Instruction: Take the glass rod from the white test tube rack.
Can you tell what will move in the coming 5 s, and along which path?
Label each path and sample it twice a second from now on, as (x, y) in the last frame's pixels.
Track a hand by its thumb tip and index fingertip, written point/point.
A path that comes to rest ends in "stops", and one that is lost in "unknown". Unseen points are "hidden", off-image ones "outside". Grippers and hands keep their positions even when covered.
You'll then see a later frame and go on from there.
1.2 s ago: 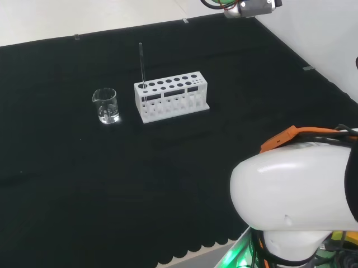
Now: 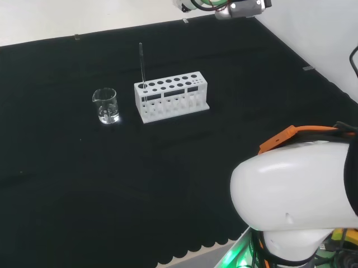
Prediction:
black and white robot hand: (183, 8)/(176, 1) outside (162, 3)/(159, 0) (153, 8)/(150, 4) (142, 15)/(139, 9) (135, 26)/(135, 13) (136, 36)/(136, 18) (137, 43)/(138, 24) (138, 47)/(140, 31) (138, 50)/(140, 35) (139, 53)/(139, 39)

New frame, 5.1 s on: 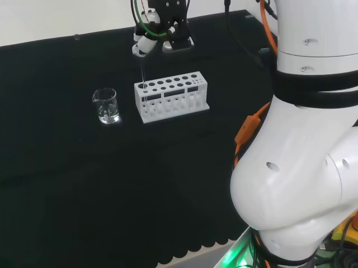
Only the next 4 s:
clear glass rod: (144, 79) (144, 79) (144, 79) (143, 79) (142, 79) (141, 77) (139, 65) (136, 56) (134, 54)
black and white robot hand: (139, 53)/(139, 40) (142, 56)/(140, 46) (145, 55)/(140, 51) (145, 55)/(139, 54) (143, 55)/(138, 55) (142, 52)/(137, 53) (140, 41)/(135, 42) (138, 31)/(132, 31) (136, 27)/(130, 28)

